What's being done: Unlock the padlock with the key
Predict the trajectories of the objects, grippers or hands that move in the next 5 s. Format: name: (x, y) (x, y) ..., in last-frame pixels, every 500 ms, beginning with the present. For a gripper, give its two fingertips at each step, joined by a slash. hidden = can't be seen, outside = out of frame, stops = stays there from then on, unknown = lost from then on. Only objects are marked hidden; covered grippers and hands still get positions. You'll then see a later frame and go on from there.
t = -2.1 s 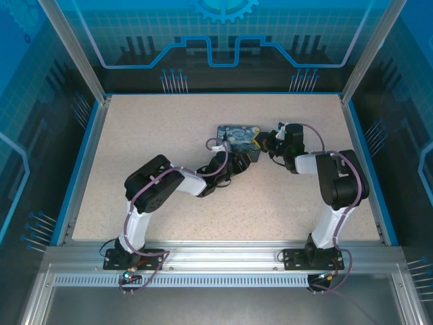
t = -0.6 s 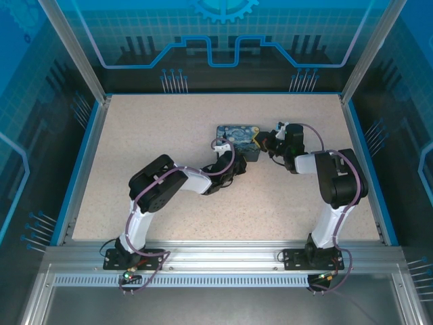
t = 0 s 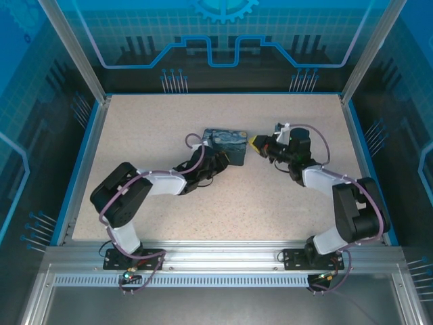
small metal keys on a ring: (247, 142) (245, 150) (243, 158) (241, 164) (242, 164) (242, 164) (243, 163) (242, 163) (240, 162) (236, 165) (229, 174)
robot's left gripper: (224, 160)/(226, 159) (223, 160)/(224, 158) (227, 154)/(228, 153) (229, 159)/(229, 158) (232, 160)/(232, 159) stops
robot's right gripper: (250, 141)/(250, 141) (240, 168)/(240, 168) (241, 165)/(241, 165) (245, 161)/(245, 162) (246, 162)/(246, 163) (245, 162)/(245, 162) (245, 161)/(245, 162) (244, 160)/(244, 160) stops

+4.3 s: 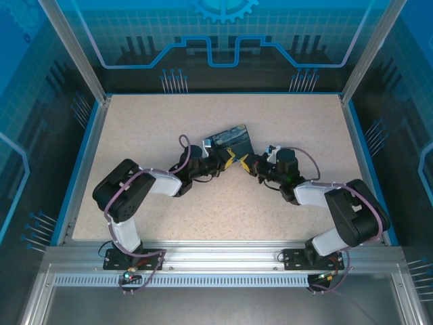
blue Starry Night tin box: (229, 146) (229, 148) (229, 150) (224, 150) (217, 148) stops
small blue padlock: (234, 159) hidden hidden hidden hidden hidden (222, 163) hidden hidden hidden (222, 163)
small metal keys on a ring: (239, 162) (232, 171) (225, 180) (221, 185) (221, 185) (221, 185) (221, 185) (221, 185) (221, 185) hidden (234, 180)
robot's left gripper: (233, 157)/(234, 156) (233, 157)/(234, 156) (234, 159)/(234, 157) (227, 168)/(228, 167) (220, 169)/(228, 162) (209, 171)/(221, 160) (181, 158)/(193, 145) (177, 163)/(190, 149) (179, 165)/(191, 150) (181, 167)/(192, 152) (186, 168)/(199, 154)
robot's right gripper: (241, 160)/(241, 160) (241, 161)/(241, 161) (245, 157)/(245, 157) (242, 159)/(243, 159) (235, 153)/(235, 153) (224, 160)/(235, 166) (218, 182)/(231, 184) (216, 185)/(227, 185) (219, 186)/(226, 186) (222, 185)/(222, 185) (232, 184)/(232, 184)

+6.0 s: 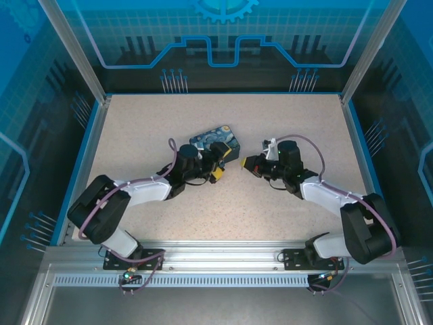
small metal keys on a ring: (242, 165) (239, 161) (232, 165) (230, 166) (229, 166) (228, 166) (228, 161) (229, 152) (230, 147) stops
robot's left gripper: (224, 169)/(230, 150) (220, 159)/(230, 144) (216, 157)/(223, 150) (224, 159)/(228, 154) (228, 160)/(230, 158) (229, 160)/(229, 160) (227, 153)/(227, 153) (227, 143)/(227, 143) (228, 141)/(228, 141) stops
robot's right gripper: (242, 164)/(242, 164) (238, 161)/(238, 161) (232, 166)/(232, 166) (227, 169)/(227, 169) (227, 169)/(227, 169) (227, 169)/(227, 169) (241, 159)/(247, 161) (239, 145)/(244, 149) (233, 144)/(237, 146) (230, 144)/(231, 146) (229, 145)/(229, 145)

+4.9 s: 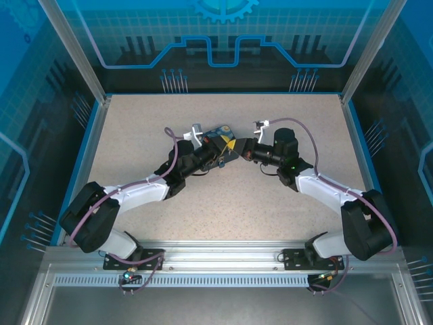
small metal keys on a ring: (229, 147) (231, 152) (228, 157) (222, 158) (219, 159) (220, 159) (222, 153) (220, 142) (218, 135) stops
robot's left gripper: (228, 140)/(228, 140) (222, 149)/(229, 138) (213, 158)/(223, 144) (217, 164)/(224, 151) (221, 159)/(224, 153) (224, 156)/(224, 156) (221, 147)/(221, 147) (220, 131)/(220, 131) (212, 128)/(212, 128) stops
robot's right gripper: (229, 144)/(229, 144) (233, 148)/(233, 148) (233, 156)/(233, 156) (225, 157)/(225, 157) (222, 157)/(222, 157) (220, 161)/(225, 156) (240, 148)/(260, 142) (248, 141)/(269, 141) (250, 133)/(260, 140) (230, 129)/(231, 133) (221, 131)/(222, 134)

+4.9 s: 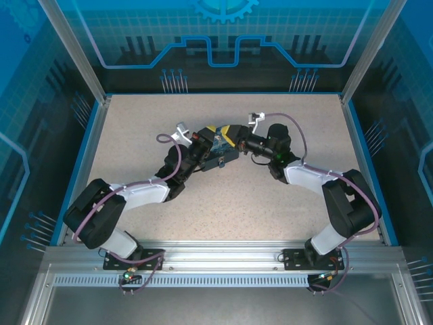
small metal keys on a ring: (217, 137) (216, 137) (216, 137) (216, 137) (216, 137) (216, 137) (217, 138) (217, 139) (219, 140) (232, 139) (245, 137)
robot's left gripper: (214, 128)/(214, 128) (214, 129)/(214, 129) (214, 129)/(214, 129) (214, 129)/(214, 129) (214, 129)/(214, 129) (215, 129)/(215, 129) (215, 130)/(215, 130) (215, 129)/(215, 129) (215, 133)/(216, 130) (201, 135)/(211, 122) (203, 142)/(220, 134)
robot's right gripper: (222, 130)/(223, 134) (218, 135)/(219, 138) (218, 137)/(219, 139) (218, 138)/(219, 140) (217, 137)/(218, 139) (217, 138)/(218, 139) (218, 137)/(219, 139) (219, 138)/(219, 138) (220, 139)/(220, 139) (234, 138)/(234, 138) (249, 137)/(249, 137)

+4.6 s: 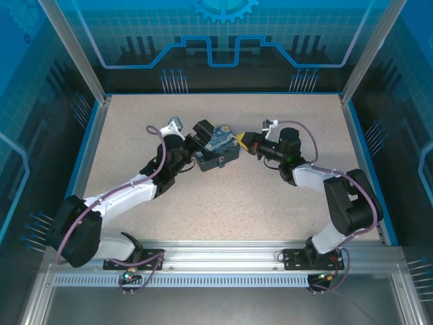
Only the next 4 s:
small metal keys on a ring: (235, 138) (247, 137) (245, 140) (241, 143) (236, 140) (233, 136) (229, 138) stops
robot's left gripper: (198, 136)/(210, 124) (208, 148)/(225, 142) (210, 170)/(229, 168) (212, 173)/(231, 173) (207, 175)/(227, 175) (209, 170)/(227, 172) (212, 164)/(230, 166) (218, 161)/(235, 160) (220, 160)/(234, 156)
robot's right gripper: (238, 137)/(238, 138) (249, 136)/(249, 136) (250, 140)/(250, 140) (240, 142)/(240, 142) (239, 141)/(240, 141) (234, 130)/(234, 130) (230, 138)/(230, 138) stops

